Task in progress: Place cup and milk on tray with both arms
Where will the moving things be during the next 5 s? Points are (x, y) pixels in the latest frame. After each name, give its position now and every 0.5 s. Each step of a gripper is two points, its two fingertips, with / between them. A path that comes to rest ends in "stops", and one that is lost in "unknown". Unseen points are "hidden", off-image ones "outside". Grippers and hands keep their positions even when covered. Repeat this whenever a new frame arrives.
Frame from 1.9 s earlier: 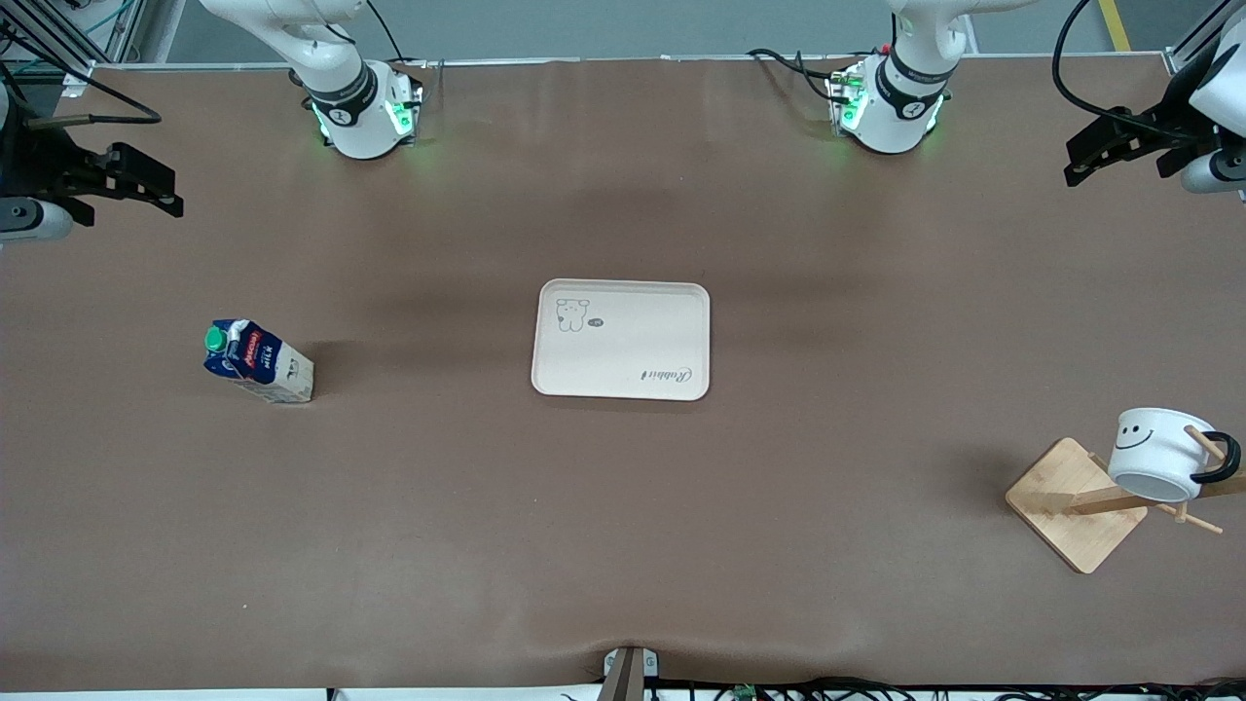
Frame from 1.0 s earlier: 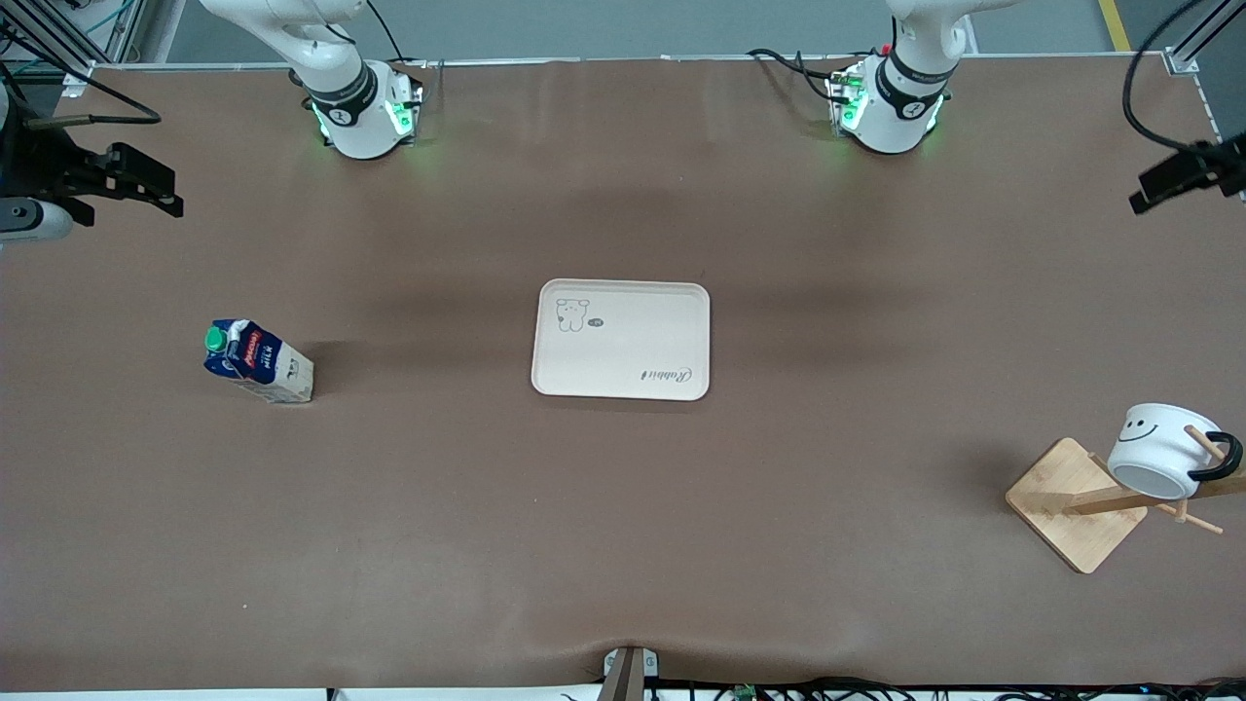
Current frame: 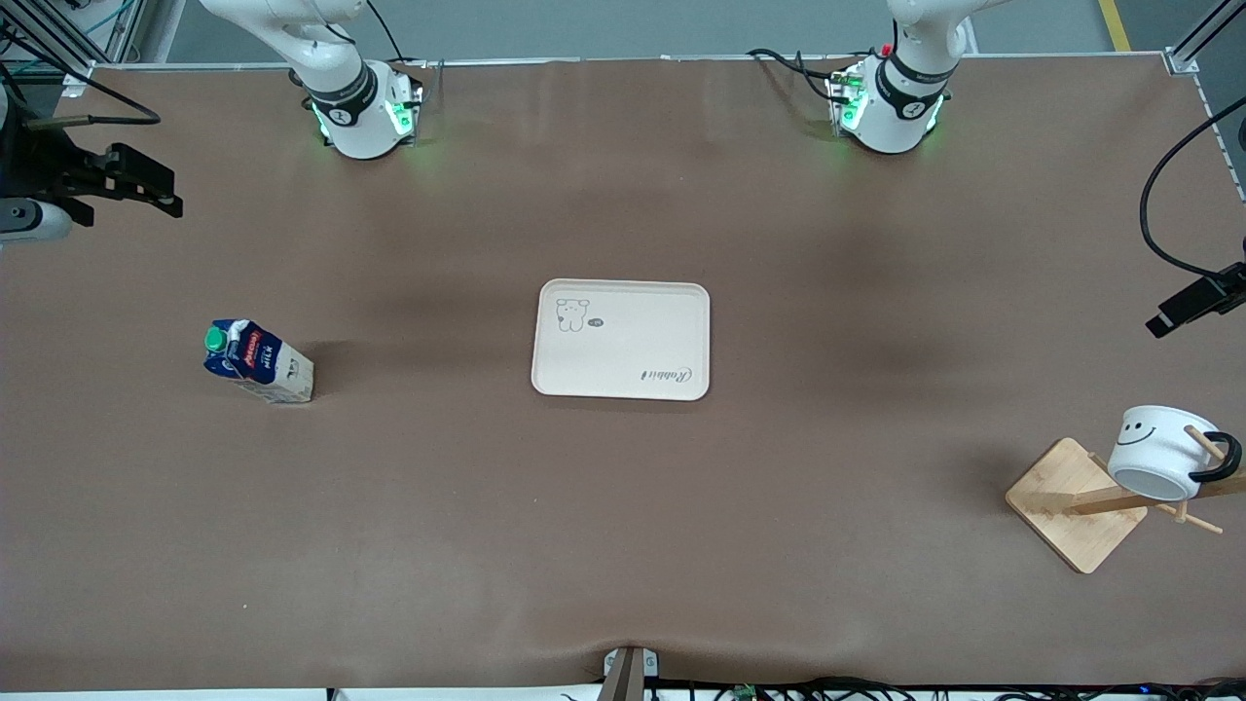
white smiley mug: (1166, 454) (1166, 454) (1166, 454) (1166, 454) (1167, 451) (1158, 442) (1141, 430) (1096, 406) (985, 368) (842, 336) (756, 320)
robot's left gripper: (1153, 335)/(1210, 313) (1158, 361)/(1191, 335) (1153, 408)/(1183, 383) (1149, 437)/(1175, 417) (1148, 451)/(1167, 437) (1143, 455)/(1147, 452) (1135, 450)/(1137, 449) (1080, 411)/(1083, 409) (971, 377)/(974, 375) (826, 349)/(829, 347) (732, 335)/(735, 332)
robot's right gripper: (95, 217)/(177, 209) (95, 218)/(178, 210) (95, 218)/(177, 210) (93, 218)/(175, 210) (92, 218)/(174, 210) (92, 218)/(174, 210) (92, 218)/(174, 210) (95, 221)/(176, 213) (124, 249)/(200, 241) (148, 273)/(219, 265) (191, 335)/(254, 331)

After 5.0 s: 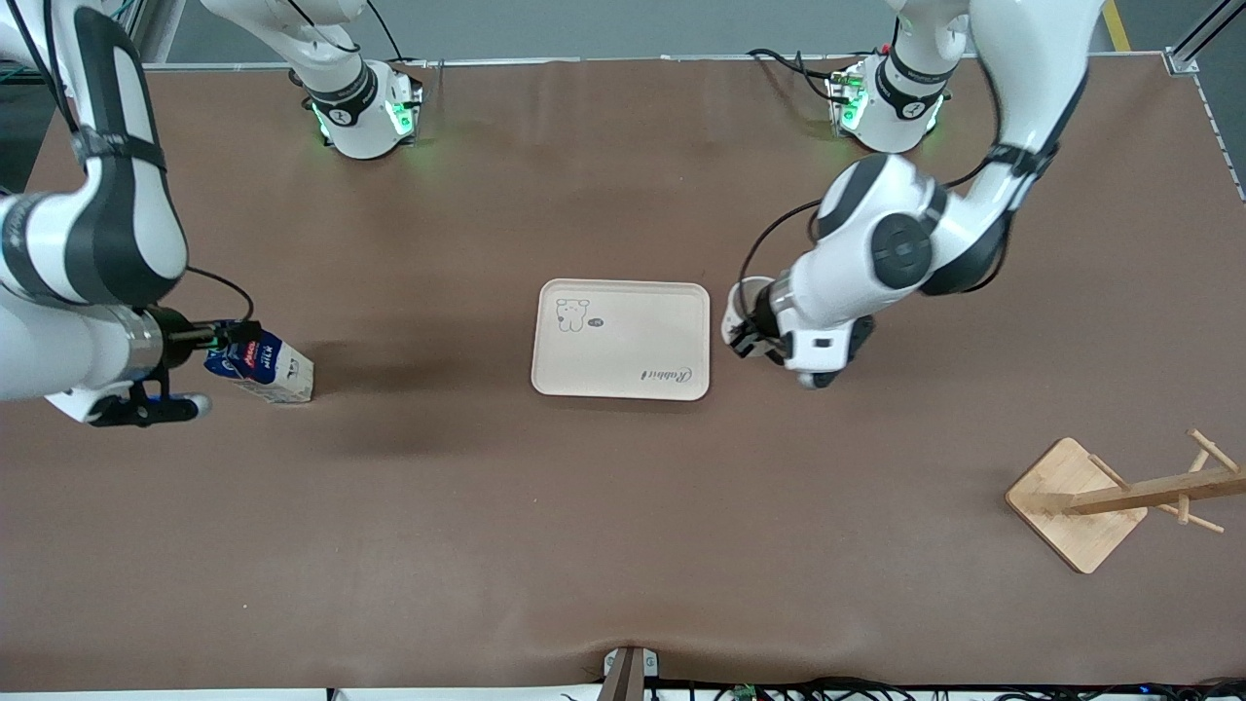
white smiley mug: (755, 319) (691, 323) (685, 328) stops
blue and white milk carton: (261, 362) (261, 362) (261, 362) (264, 361) (280, 353) (296, 344) (406, 329) (514, 319) (554, 319) (562, 321) hidden
robot's left gripper: (732, 335)/(734, 332) (666, 334)/(668, 331) (655, 336)/(658, 332) (656, 342)/(661, 335) (648, 370)/(669, 343) (680, 399)/(712, 353) (798, 374)/(844, 331) (922, 366)/(977, 329) (1014, 309)/(1083, 281) (1059, 273)/(1137, 252) (1088, 232)/(1169, 222)
robot's right gripper: (191, 336)/(254, 331) (159, 353)/(227, 349) (181, 353)/(245, 349) (189, 353)/(251, 349) (218, 342)/(254, 340) (241, 321)/(274, 321) (369, 299)/(404, 295) (475, 291)/(509, 291) (531, 303)/(562, 304) stops

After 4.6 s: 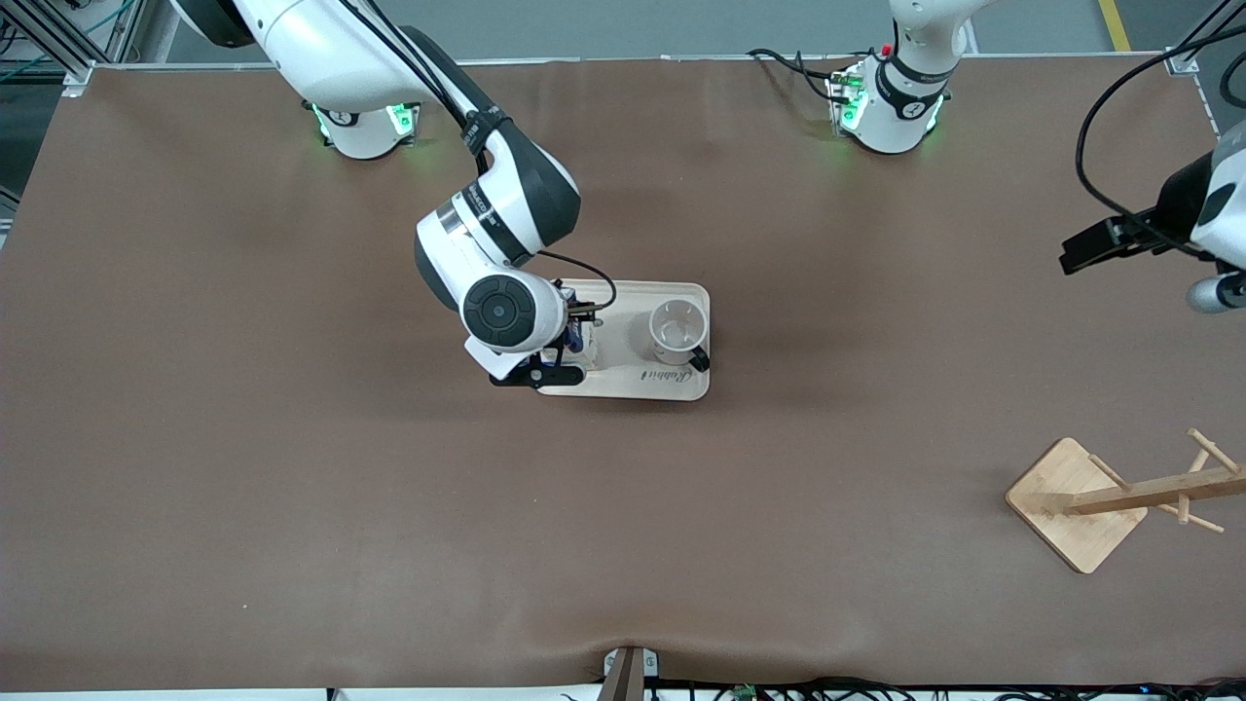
robot's left gripper: (1066, 268)/(1146, 250) (1089, 226)/(1171, 216) (1079, 206)/(1162, 197) (1061, 207)/(1143, 200) stops
robot's right gripper: (539, 312)/(568, 312) (541, 304)/(571, 302) (528, 308)/(583, 304) (530, 311)/(586, 306) (508, 325)/(573, 321) (288, 308)/(361, 318) (160, 258)/(237, 263) (89, 246)/(168, 247) (90, 220)/(172, 217) stops

